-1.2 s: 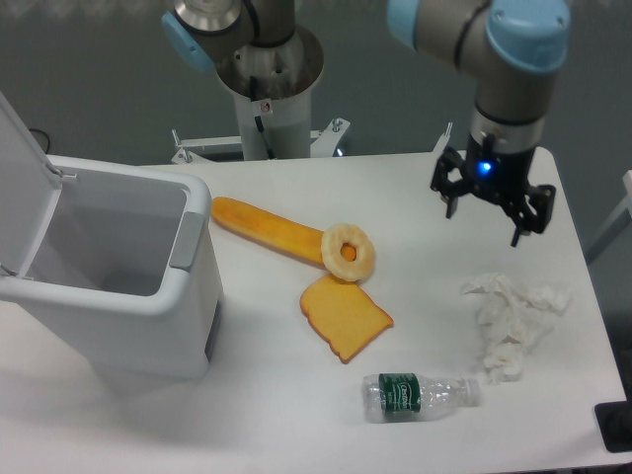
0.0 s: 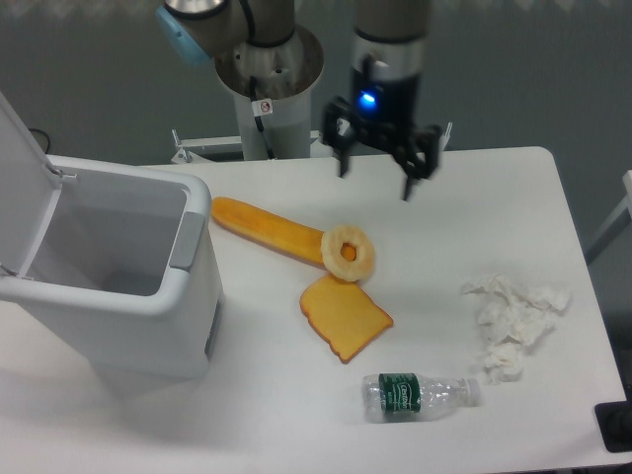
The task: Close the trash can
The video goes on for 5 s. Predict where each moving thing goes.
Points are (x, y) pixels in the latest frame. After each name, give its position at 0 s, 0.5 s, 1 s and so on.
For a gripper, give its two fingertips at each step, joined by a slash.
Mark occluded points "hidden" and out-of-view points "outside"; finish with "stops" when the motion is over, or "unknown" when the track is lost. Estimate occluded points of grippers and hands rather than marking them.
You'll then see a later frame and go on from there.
white trash can lid: (10, 186) (10, 186) (10, 186) (10, 186) (10, 186) (12, 183) (23, 187) (51, 201) (75, 216) (85, 225) (95, 233)
gripper: (406, 195)/(346, 174) (298, 167)/(239, 147) (174, 149)/(118, 121) (107, 128)/(50, 95) (53, 133)/outside (37, 140)/outside (83, 156)/(16, 123) (147, 182)/(75, 154) (189, 236)/(119, 211) (218, 265)/(151, 244) (219, 264)/(149, 245)

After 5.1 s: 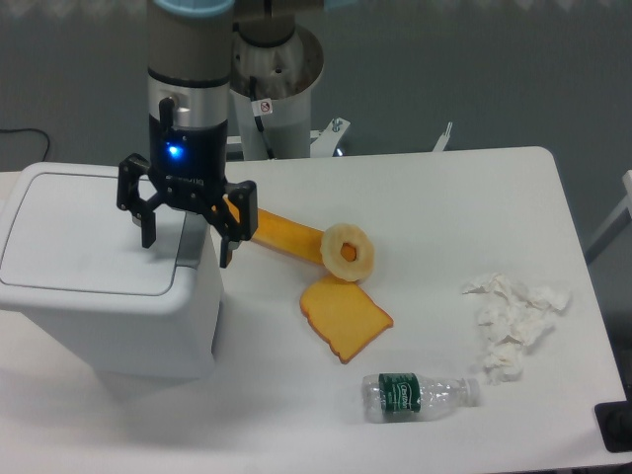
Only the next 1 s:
gripper: (222, 263)/(151, 245) (371, 245)/(296, 239) (529, 252)/(463, 247)

